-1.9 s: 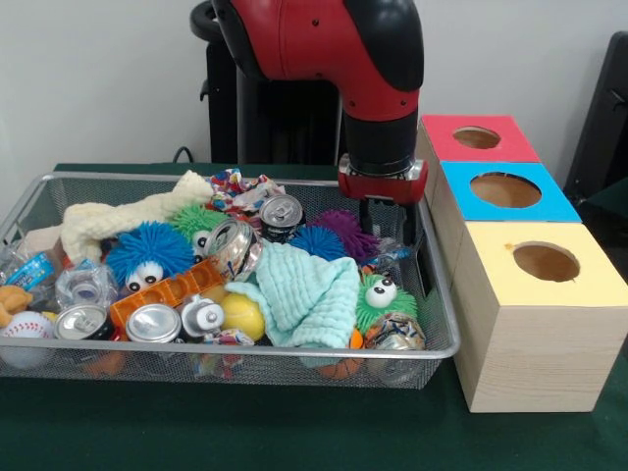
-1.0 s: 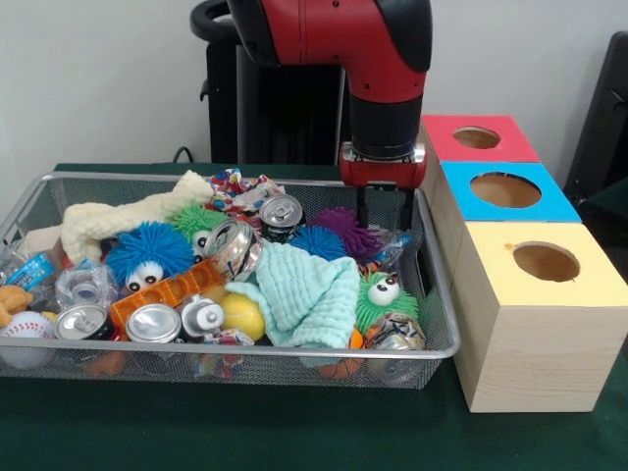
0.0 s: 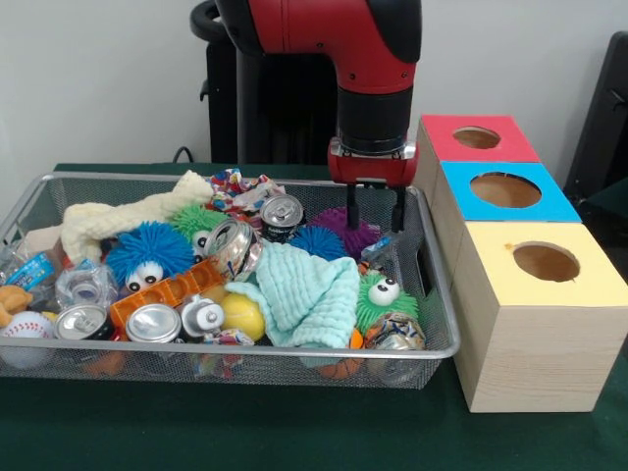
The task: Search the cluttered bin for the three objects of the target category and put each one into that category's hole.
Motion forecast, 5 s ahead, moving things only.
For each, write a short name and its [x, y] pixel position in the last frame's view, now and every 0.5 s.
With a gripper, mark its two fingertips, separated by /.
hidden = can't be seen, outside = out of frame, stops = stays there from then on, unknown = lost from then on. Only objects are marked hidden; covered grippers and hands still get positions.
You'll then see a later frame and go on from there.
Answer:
gripper: [389, 228]/[356, 226] [388, 234]/[355, 232] [396, 243]/[363, 240] [393, 252]/[361, 249] [393, 253]/[361, 249] [392, 252]/[360, 249] [391, 253]/[360, 249] [376, 252]/[375, 252] [373, 253]/[373, 253] [359, 237]/[359, 237] [357, 221]/[357, 221]

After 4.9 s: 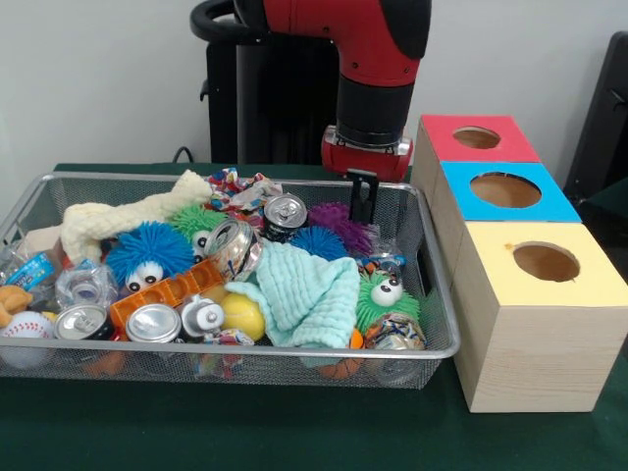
gripper: [356, 220]/[356, 220] [363, 229]/[358, 228] [375, 232]/[345, 228] [370, 249]/[338, 245] [363, 254]/[331, 245] [376, 251]/[345, 241] [365, 249]/[335, 239] [358, 247]/[328, 236] [355, 247]/[325, 234] [349, 246]/[320, 233] [331, 247]/[306, 232]

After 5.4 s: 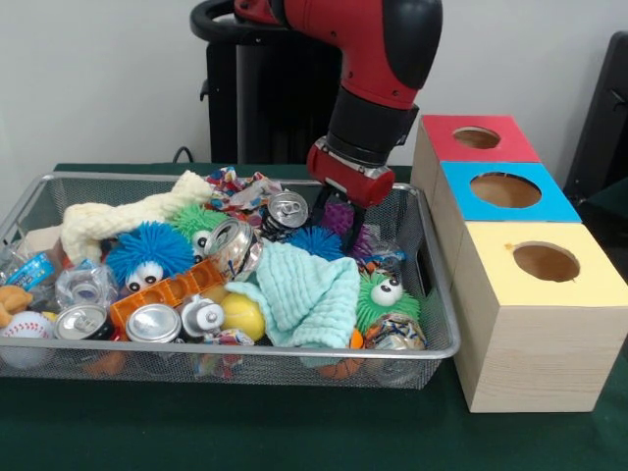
crushed plastic bottle with blue label: [380, 252] [381, 254] [381, 254] [381, 255] [392, 249] [397, 245] stops
purple spiky ball: [341, 230] [342, 230] [342, 230] [342, 230] [352, 232] [353, 233] [350, 233] [341, 230] [347, 230] [354, 230] [357, 230]
gripper: [335, 245]/[311, 230] [358, 243]/[333, 228] [361, 241]/[335, 226] [360, 248]/[335, 233] [380, 246]/[354, 231] [384, 244]/[358, 229] [373, 249]/[348, 233] [350, 255]/[325, 241] [367, 241]/[341, 231] [397, 232]/[368, 225] [400, 229]/[370, 224]

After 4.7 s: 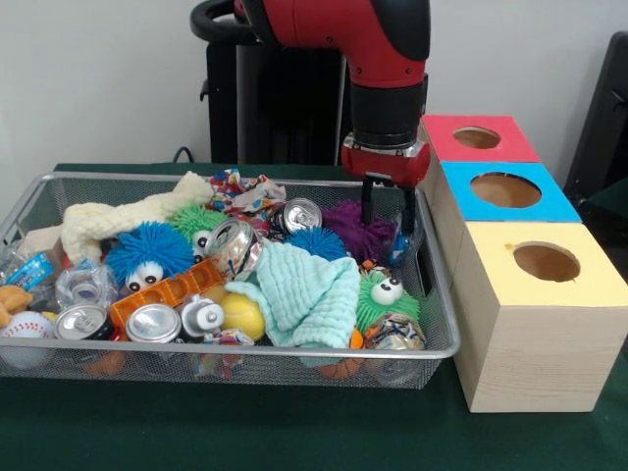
gripper: [399, 229]/[370, 223] [400, 230]/[370, 226] [400, 233]/[370, 228] [398, 234]/[368, 230] [398, 233]/[368, 231] [399, 232]/[369, 230] [399, 232]/[368, 230] [400, 227]/[369, 225] [403, 216]/[372, 216] stops

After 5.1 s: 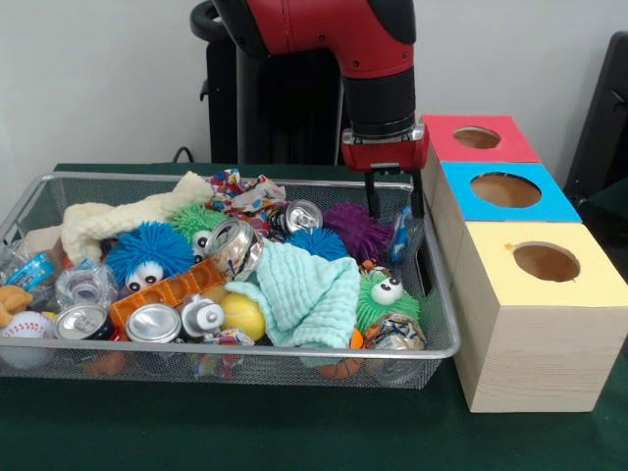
crushed plastic bottle with blue label: [404, 235] [404, 239] [404, 239] [404, 239] [404, 239] [403, 240] [388, 243] stops
purple spiky ball: [356, 232] [356, 232] [356, 232] [356, 232] [356, 232] [356, 233] [343, 231] [341, 230] [341, 230] [341, 229] [345, 228]
gripper: [410, 214]/[379, 215] [412, 213]/[381, 215] [412, 213]/[381, 215] [412, 214]/[380, 216] [410, 215]/[379, 218] [407, 221]/[375, 224] [400, 239]/[369, 242] [398, 242]/[367, 245] [398, 242]/[367, 245] [397, 253]/[365, 255] [382, 265]/[350, 264]

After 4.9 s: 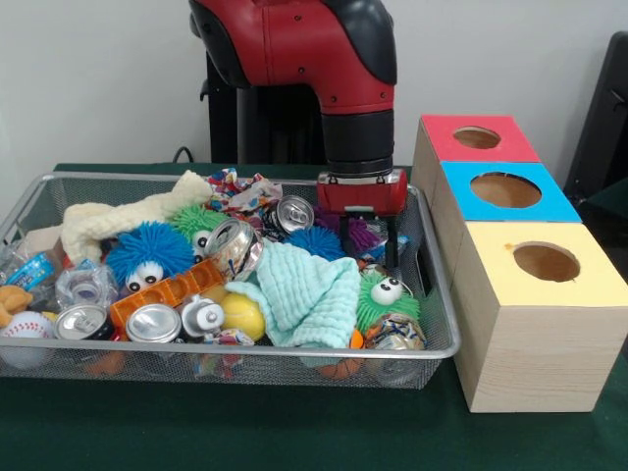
crushed plastic bottle with blue label: [384, 246] [384, 246] [383, 242] [383, 242] [383, 239] [383, 233] [384, 230] [384, 230] [380, 228] [376, 223] [379, 219]
gripper: [384, 265]/[352, 264] [382, 264]/[350, 263] [384, 264]/[352, 262] [383, 264]/[352, 262] [387, 262]/[356, 260] [392, 250]/[361, 247] [390, 246]/[359, 243] [389, 246]/[359, 243] [386, 245]/[356, 243] [381, 238]/[351, 238] [384, 233]/[354, 234]

